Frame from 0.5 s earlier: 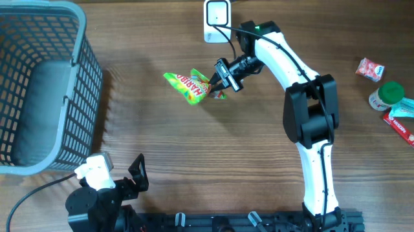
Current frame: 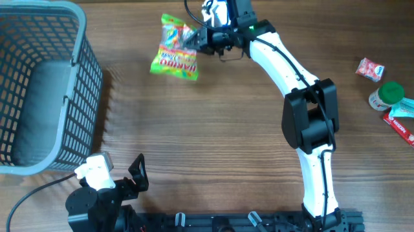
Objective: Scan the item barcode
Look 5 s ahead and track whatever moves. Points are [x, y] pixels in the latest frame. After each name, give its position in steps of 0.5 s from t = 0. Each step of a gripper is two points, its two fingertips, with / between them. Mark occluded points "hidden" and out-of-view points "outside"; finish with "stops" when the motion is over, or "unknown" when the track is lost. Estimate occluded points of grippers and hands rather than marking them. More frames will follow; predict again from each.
green Haribo candy bag: [175, 49] [182, 39] [189, 28] [228, 27] [293, 42] [354, 85] [360, 83] stops
robot's right gripper: [185, 42]/[186, 43] outside [200, 17]/[201, 18] [197, 19]/[198, 19] [311, 40]/[312, 41] [363, 74]/[378, 86] outside/[386, 17] [378, 33]/outside [354, 106]/outside [301, 120]/[343, 107] [298, 117]/[333, 115]

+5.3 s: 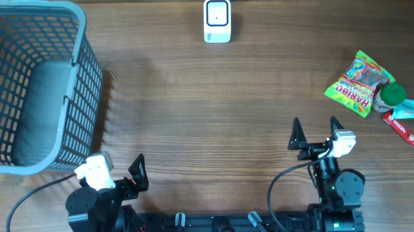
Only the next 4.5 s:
robot's left gripper: [106, 162]/[140, 157] [106, 162]/[140, 157] [106, 162]/[140, 157] [100, 150]/[136, 146] [120, 120]/[153, 126] stops

